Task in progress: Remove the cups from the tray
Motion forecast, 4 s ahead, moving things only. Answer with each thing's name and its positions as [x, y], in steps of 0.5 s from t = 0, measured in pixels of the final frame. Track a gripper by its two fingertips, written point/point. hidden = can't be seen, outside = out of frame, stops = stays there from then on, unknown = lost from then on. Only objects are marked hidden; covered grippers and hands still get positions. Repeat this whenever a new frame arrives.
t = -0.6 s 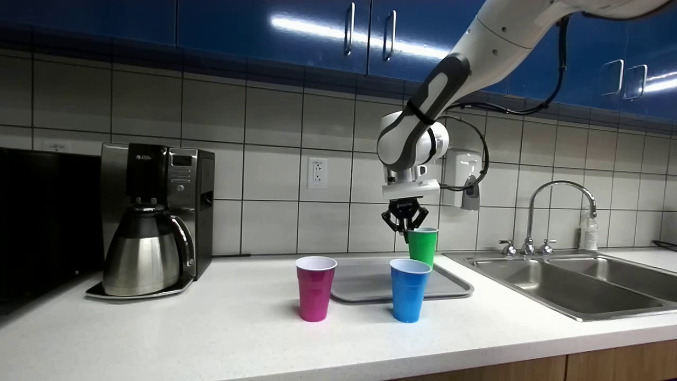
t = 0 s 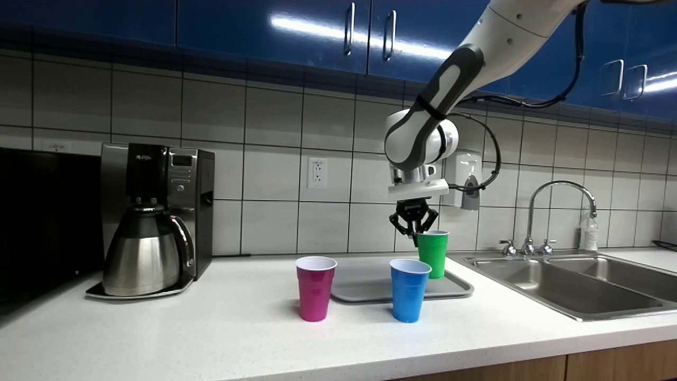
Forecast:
green plastic cup: [432, 254] [444, 256] [457, 257] [463, 265] [469, 272] [474, 279] [476, 286] stops
gripper: [418, 246]/[416, 246] [429, 248]/[427, 248] [442, 248]/[440, 248] [449, 253]/[448, 253] [454, 262]/[452, 262] [457, 269]/[455, 269] [461, 273]/[457, 274] [474, 270]/[448, 272] [474, 258]/[438, 260]

